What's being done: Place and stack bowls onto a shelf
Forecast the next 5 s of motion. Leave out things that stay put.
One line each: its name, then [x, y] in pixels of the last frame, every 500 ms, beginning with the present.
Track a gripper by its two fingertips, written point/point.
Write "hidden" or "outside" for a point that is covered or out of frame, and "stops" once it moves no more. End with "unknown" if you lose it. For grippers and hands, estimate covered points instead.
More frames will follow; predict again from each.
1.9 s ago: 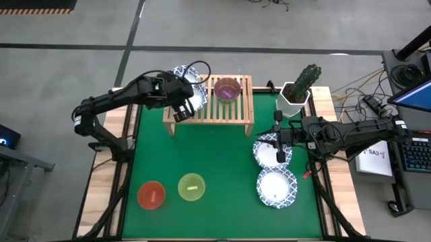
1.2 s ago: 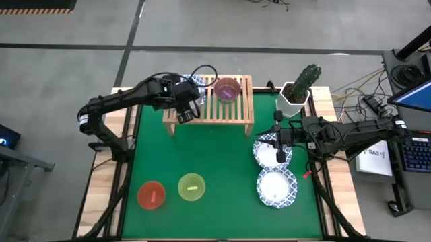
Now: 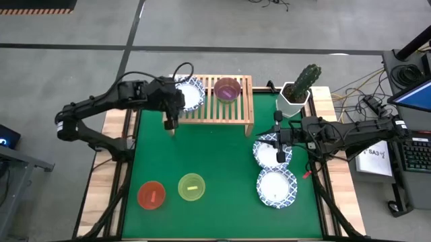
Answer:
blue-patterned white paper bowl: [272, 152] [272, 152] [272, 152] [272, 152] [272, 152] [272, 152] [270, 152] [260, 151] [243, 152] [216, 145] [196, 101]
blue-patterned white paper bowl: [277, 187] [277, 187] [277, 187] [277, 187] [277, 187] [277, 187] [277, 187] [277, 180] [271, 174] stops
robot's left gripper: [185, 105]/[185, 108] [190, 116]/[190, 116] [187, 127]/[187, 127] [181, 128]/[181, 128] [178, 128]/[178, 128] [176, 128]/[176, 128] [176, 128]/[176, 128] [176, 127]/[176, 128] [177, 128]/[177, 128] [171, 123]/[171, 123] [156, 120]/[156, 120]
robot's right gripper: [255, 139]/[255, 136] [255, 140]/[254, 137] [247, 144]/[247, 141] [259, 151]/[261, 149] [251, 162]/[256, 157] [253, 161]/[256, 158] [254, 160]/[255, 160] [249, 163]/[249, 163] [239, 161]/[239, 161] [225, 163]/[225, 163] [207, 119]/[207, 119]

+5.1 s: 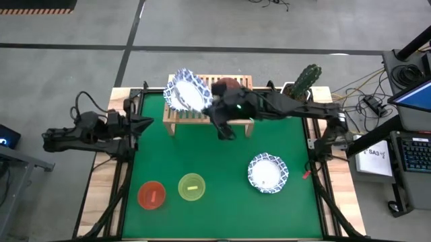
blue-patterned white paper bowl: [193, 91] [185, 81] [185, 90] stops
robot's left gripper: [154, 120]/[154, 120] [149, 120]/[149, 120] [149, 120]/[149, 120] [150, 121]/[150, 121] [151, 121]/[151, 121] [158, 123]/[158, 123] [179, 145]/[179, 145] [186, 168]/[186, 168] [189, 170]/[189, 175] [191, 175]/[192, 180] [195, 170]/[195, 170]
robot's right gripper: [203, 112]/[203, 111] [194, 98]/[194, 98] [195, 100]/[195, 94] [199, 117]/[198, 112] [212, 141]/[211, 136] [221, 149]/[221, 145] [222, 152]/[222, 149] stops

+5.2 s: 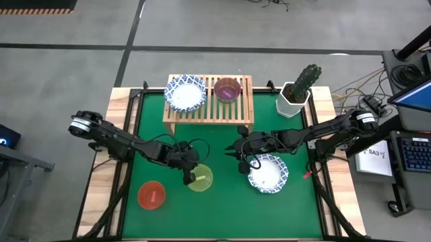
yellow-green plastic bowl: [199, 177] [202, 173] [201, 173] [201, 173] [201, 172] [207, 153] [222, 100] [227, 83] [227, 86] stops
robot's left gripper: [198, 166]/[198, 166] [201, 157]/[202, 161] [196, 142]/[196, 148] [179, 136]/[179, 141] stops
robot's right gripper: [224, 153]/[224, 150] [218, 157]/[218, 150] [207, 160]/[208, 154] [199, 164]/[200, 158] [202, 160]/[202, 158] [201, 156]/[201, 156] [229, 87]/[229, 87] [236, 76]/[236, 76] [235, 75]/[239, 73] [238, 78]/[238, 78] [233, 86]/[233, 85]

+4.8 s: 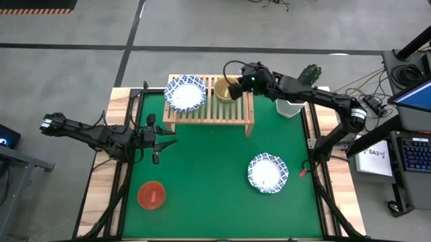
blue-patterned white paper bowl: [268, 173] [268, 173] [268, 173] [268, 173] [268, 173] [268, 168] [268, 163] [224, 166] [194, 137] [185, 99] [186, 90]
robot's left gripper: [177, 134]/[178, 140] [177, 134]/[178, 140] [177, 134]/[178, 140] [178, 135]/[178, 140] [179, 135]/[180, 141] [179, 134]/[179, 140] [179, 134]/[179, 140] [179, 134]/[179, 140] [172, 128]/[172, 134] stops
robot's right gripper: [238, 78]/[238, 78] [228, 105]/[228, 105] [236, 138]/[236, 137] [233, 149]/[238, 146] [245, 165]/[253, 162] [246, 168]/[254, 166] [247, 167]/[247, 167] [220, 178]/[220, 178] [201, 158]/[201, 158] [195, 104]/[195, 104] [192, 100]/[192, 100]

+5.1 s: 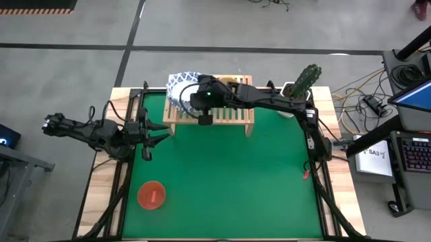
red plastic bowl: [152, 195] [152, 195] [152, 195] [152, 195] [152, 195] [152, 195] [154, 193] hidden hidden [168, 193] [168, 193]
robot's left gripper: [169, 128]/[170, 134] [170, 128]/[170, 134] [181, 138]/[181, 143] [184, 183]/[186, 184] [164, 192]/[170, 196] [160, 193]/[167, 198] [164, 197]/[165, 197] [179, 204]/[179, 204] [206, 166]/[206, 166] [205, 139]/[205, 139] [179, 187]/[180, 187]
robot's right gripper: [192, 100]/[192, 99] [208, 115]/[208, 109] [225, 148]/[224, 143] [239, 147]/[238, 143] [246, 144]/[245, 140] [247, 146]/[246, 143] [247, 146]/[246, 143] [248, 147]/[247, 144] [252, 147]/[251, 144] stops

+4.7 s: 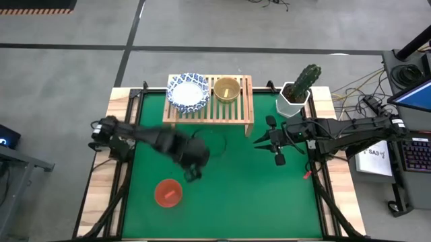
red plastic bowl: [168, 193] [168, 193] [168, 193] [169, 192] [187, 170] [216, 119] [224, 77] [226, 84] [227, 87] stops
robot's left gripper: [191, 160]/[191, 160] [177, 194]/[181, 196] [175, 197]/[183, 201] [179, 199]/[181, 200] [189, 201]/[189, 201] [216, 127]/[216, 127] [226, 89]/[226, 90] [227, 91]/[227, 93] [222, 93]/[223, 100] [214, 139]/[213, 144] [190, 149]/[189, 152]

